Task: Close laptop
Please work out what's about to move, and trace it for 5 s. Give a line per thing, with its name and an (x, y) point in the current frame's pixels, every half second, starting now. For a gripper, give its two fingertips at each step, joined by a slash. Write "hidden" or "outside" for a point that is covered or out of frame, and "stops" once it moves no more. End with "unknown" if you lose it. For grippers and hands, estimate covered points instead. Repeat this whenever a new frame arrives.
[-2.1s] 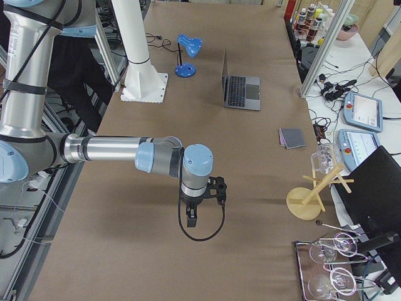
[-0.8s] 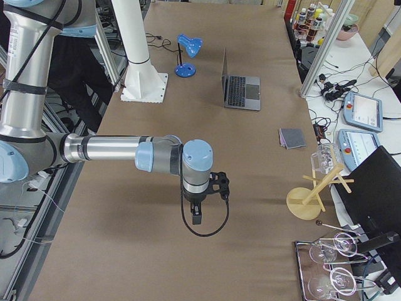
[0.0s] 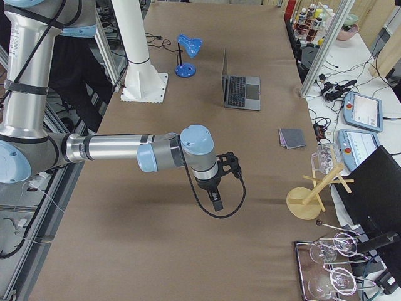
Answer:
robot's left gripper: outside outside outside/(232, 0) (236, 10)/(231, 13) (231, 23)/(227, 23) (225, 33)/(225, 32) (218, 40)/(218, 40) (213, 47)/(213, 47) (213, 51)/(213, 51) (214, 53)/(214, 53) (219, 53)/(219, 53)
robot's right gripper: (211, 187)/(219, 208) (211, 181)/(218, 202) (211, 162)/(217, 183) (216, 142)/(219, 162) (215, 125)/(216, 137) (212, 115)/(212, 115) (208, 100)/(208, 100) (205, 85)/(205, 85) (208, 77)/(208, 77) (215, 77)/(215, 77) (222, 80)/(222, 80)

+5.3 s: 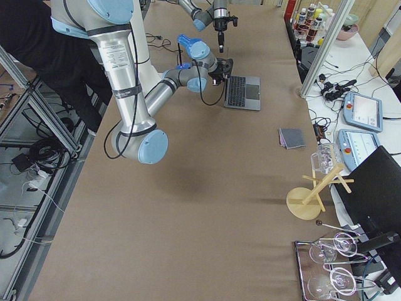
robot's left gripper: (222, 53)/(222, 53) (230, 53)/(230, 53) (237, 56)/(237, 56) (244, 59)/(244, 59) (251, 64)/(251, 64) (254, 69)/(254, 69) (254, 69)/(254, 69) (252, 59)/(252, 59) (247, 33)/(246, 33) (245, 12)/(242, 15) outside/(236, 0)
robot's right gripper: (223, 81)/(223, 81) (226, 82)/(226, 82) (233, 86)/(233, 86) (243, 91)/(243, 91) (247, 95)/(247, 95) (250, 102)/(250, 102) (251, 104)/(251, 104) (253, 102)/(253, 102) (257, 115)/(257, 121) (251, 144)/(252, 161) (231, 181)/(233, 201)

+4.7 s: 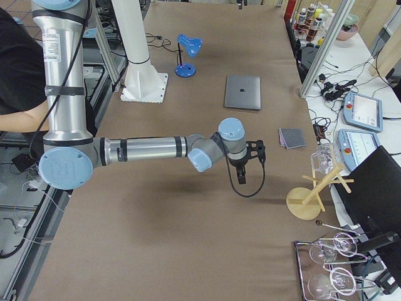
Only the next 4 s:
robot's left gripper: (243, 5)/(239, 9) outside outside outside stops
robot's right gripper: (240, 164)/(243, 183) (225, 186)/(227, 206) (204, 196)/(205, 218) (194, 203)/(194, 225) stops

